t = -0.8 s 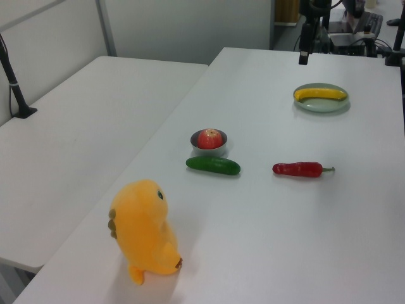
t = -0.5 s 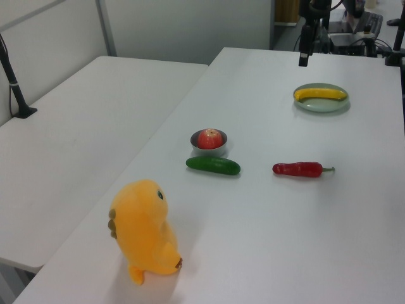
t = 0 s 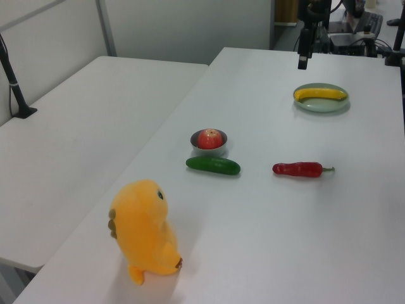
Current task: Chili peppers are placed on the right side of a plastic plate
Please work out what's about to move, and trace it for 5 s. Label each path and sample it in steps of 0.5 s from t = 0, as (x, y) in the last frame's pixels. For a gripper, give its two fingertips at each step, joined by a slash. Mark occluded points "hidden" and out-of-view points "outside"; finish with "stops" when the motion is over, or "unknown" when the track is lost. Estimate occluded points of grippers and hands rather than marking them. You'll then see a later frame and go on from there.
red chili pepper: (301, 169) (301, 169) (301, 169) (301, 169) (301, 169) (301, 169) (300, 168) (299, 165) (294, 131) (294, 85) (309, 66)
gripper: (307, 59)/(302, 69) (307, 60)/(301, 71) (307, 63)/(302, 74) (320, 88)/(322, 99) (326, 136)/(332, 150) (309, 157)/(311, 173) (307, 162)/(309, 175) (308, 166)/(309, 173) (302, 138)/(302, 145) (300, 81)/(299, 86) (318, 64)/(317, 69)

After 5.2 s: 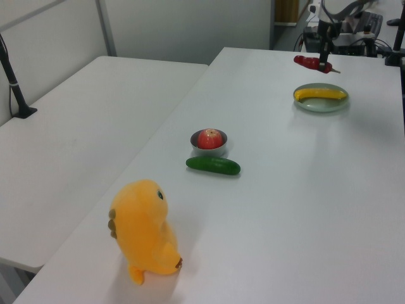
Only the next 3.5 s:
red chili pepper: (315, 65) (324, 76) stops
gripper: (322, 65)/(321, 71) (332, 76)/(331, 82) (332, 74)/(330, 83) (329, 48)/(324, 60) (339, 16)/(328, 22) (337, 8)/(322, 10) (319, 33)/(306, 40) (305, 47)/(298, 57)

